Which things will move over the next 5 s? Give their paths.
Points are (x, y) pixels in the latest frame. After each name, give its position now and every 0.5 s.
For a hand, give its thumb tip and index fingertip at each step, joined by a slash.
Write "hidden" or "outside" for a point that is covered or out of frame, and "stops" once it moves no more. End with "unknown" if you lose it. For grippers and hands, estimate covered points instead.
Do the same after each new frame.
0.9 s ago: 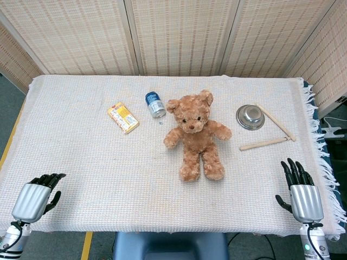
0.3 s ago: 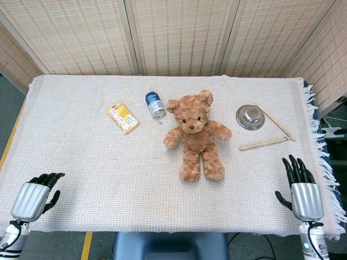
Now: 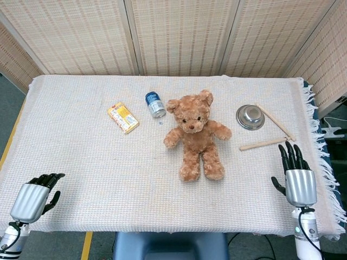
right robot hand: (272, 177)/(279, 145) (257, 156)/(259, 133) (244, 148)/(243, 128) (234, 145)/(233, 127) (229, 143)/(227, 125) (226, 141)/(224, 122) (222, 140)/(221, 122) (223, 138)/(221, 123) (224, 135)/(223, 122) (224, 137)/(223, 124) (227, 133)/(226, 120)

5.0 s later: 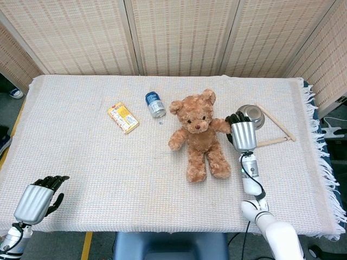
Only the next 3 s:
right robot hand: (227, 133)/(226, 120) (225, 136)/(224, 123) (225, 136)/(224, 123) (226, 134)/(225, 121) (225, 135)/(225, 122) (229, 140)/(229, 117) (236, 155)/(240, 126)

